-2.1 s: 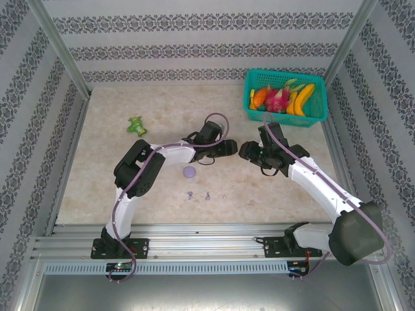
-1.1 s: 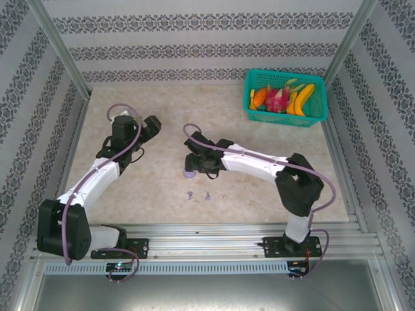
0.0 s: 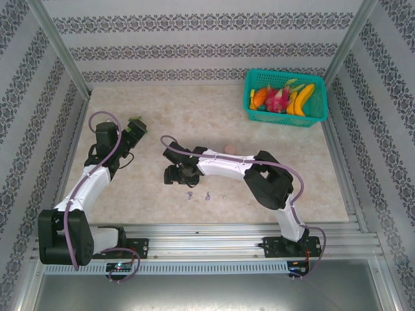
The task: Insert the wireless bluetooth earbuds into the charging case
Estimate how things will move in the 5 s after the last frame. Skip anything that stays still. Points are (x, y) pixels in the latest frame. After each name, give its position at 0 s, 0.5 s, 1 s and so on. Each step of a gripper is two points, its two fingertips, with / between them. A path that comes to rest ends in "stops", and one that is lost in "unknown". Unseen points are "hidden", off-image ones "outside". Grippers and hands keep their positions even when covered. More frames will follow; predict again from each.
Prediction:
robot's right gripper: (170, 181)/(185, 181) (180, 171)/(194, 173) (189, 160)/(204, 164) (184, 155)/(201, 163) (183, 164)/(198, 171) (185, 168)/(196, 170) (189, 167)/(203, 166) (190, 164)/(205, 167) (188, 158)/(202, 163) (189, 162)/(200, 164) (190, 165)/(204, 161)

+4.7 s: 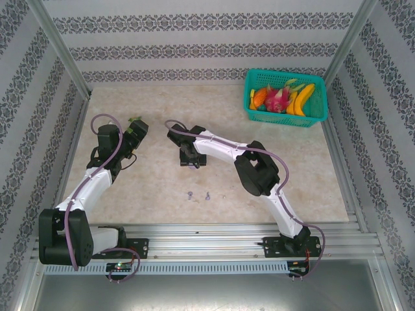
purple charging case: (193, 164) (195, 164) (195, 164) (195, 164) (194, 164) (194, 163) (194, 163) hidden (207, 155) (204, 148) (199, 142)
robot's left gripper: (135, 142)/(146, 126) (136, 142)/(146, 126) (136, 142)/(146, 126) (137, 142)/(147, 126) (137, 142)/(147, 126) (137, 142)/(147, 126) (137, 142)/(147, 126) (137, 142)/(148, 126) (144, 148)/(155, 134) (164, 153)/(176, 146) (179, 153)/(189, 150)
robot's right gripper: (189, 163)/(200, 163) (190, 166)/(205, 161) (190, 158)/(205, 161) (189, 159)/(204, 163) (188, 163)/(202, 166) (188, 164)/(202, 166) (189, 163)/(202, 166) (191, 163)/(202, 163) (202, 162)/(212, 164) (202, 145)/(209, 151) (195, 137)/(201, 145)

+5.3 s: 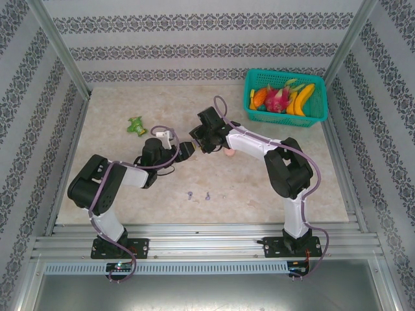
purple charging case: (197, 141) (197, 141) hidden hidden hidden (198, 141) (202, 138) (202, 137) stops
robot's left gripper: (187, 147)/(195, 145) (190, 147)/(197, 144) (192, 144)/(198, 143) (195, 143)/(198, 142) (196, 143)/(198, 142) (198, 143)/(200, 143) (202, 141)/(203, 141) (203, 142)/(205, 143) (202, 142)/(203, 142) (202, 139)/(203, 140) (204, 139)/(205, 139)
robot's right gripper: (194, 137)/(200, 145) (194, 138)/(200, 146) (192, 138)/(198, 146) (193, 138)/(198, 147) (193, 138)/(198, 147) (211, 127)/(220, 140) (218, 141)/(229, 148) (209, 139)/(219, 143) (209, 139)/(218, 144) (214, 142)/(222, 148) (214, 140)/(219, 143)

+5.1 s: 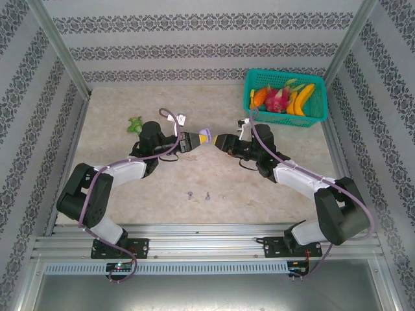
purple charging case: (205, 135) (206, 135) (206, 133) (207, 133) (208, 132) (209, 134) (211, 139) (207, 146) stops
robot's left gripper: (205, 138)/(206, 138) (206, 138)/(207, 138) (206, 136)/(207, 136) (207, 136)/(207, 136) (207, 137)/(209, 137) (202, 134)/(209, 135) (201, 133)/(210, 137) (203, 145)/(208, 148) (204, 150)/(208, 151) stops
robot's right gripper: (213, 140)/(218, 143) (212, 138)/(216, 140) (210, 137)/(213, 139) (210, 135)/(212, 136) (211, 136)/(211, 136) (214, 135)/(214, 135) (217, 139)/(217, 139) (213, 145)/(213, 145) stops

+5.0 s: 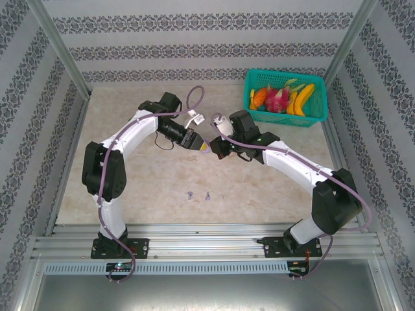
purple charging case: (204, 146) (203, 146) (195, 137) (173, 130) (157, 128) (152, 126) (150, 126) (150, 125) (149, 124) (159, 131) (177, 137)
robot's left gripper: (204, 149)/(206, 150) (204, 149)/(205, 149) (192, 140)/(194, 141) (172, 133)/(175, 134) (156, 133)/(160, 133) (153, 130)/(156, 130) (151, 129)/(155, 129) (151, 128)/(154, 129) (151, 128)/(154, 128) (156, 135)/(160, 135) (177, 143)/(180, 145)
robot's right gripper: (211, 145)/(211, 145) (211, 146)/(213, 145) (223, 138)/(234, 136) (211, 172)/(225, 172) (196, 189)/(208, 189) (189, 190)/(200, 190) (187, 195)/(196, 195) (190, 195)/(196, 195) (192, 193)/(195, 193) (202, 175)/(206, 175) (218, 146)/(222, 146)

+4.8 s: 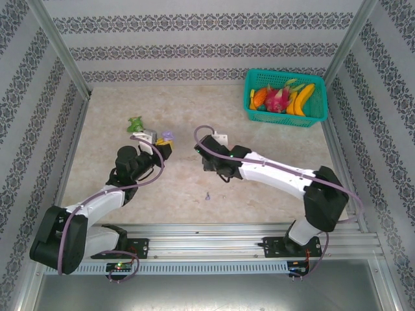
purple charging case: (167, 137) (193, 139) (208, 134) (211, 133) (211, 132) (211, 131) (212, 129) (213, 128) (212, 126) (195, 130) (185, 129)
purple earbud: hidden hidden hidden (214, 127) (213, 127) (214, 126) (217, 124) (220, 121) (219, 121) (221, 140) hidden
robot's left gripper: (168, 140)/(171, 142) (192, 142)/(194, 145) (207, 138)/(209, 141) (213, 137)/(213, 141) (212, 137)/(213, 140) (212, 136)/(213, 140) (212, 133)/(213, 136) (212, 132)/(214, 135) (212, 131)/(213, 134) (196, 137)/(198, 140) (184, 131)/(187, 134)
robot's right gripper: (211, 159)/(215, 160) (220, 133)/(224, 133) (215, 128)/(219, 127) (215, 127)/(218, 126) (215, 129)/(218, 127) (215, 129)/(217, 128) (217, 127)/(220, 127) (222, 124)/(225, 123) (220, 124)/(222, 124) (226, 138)/(227, 138) (214, 174)/(214, 174)

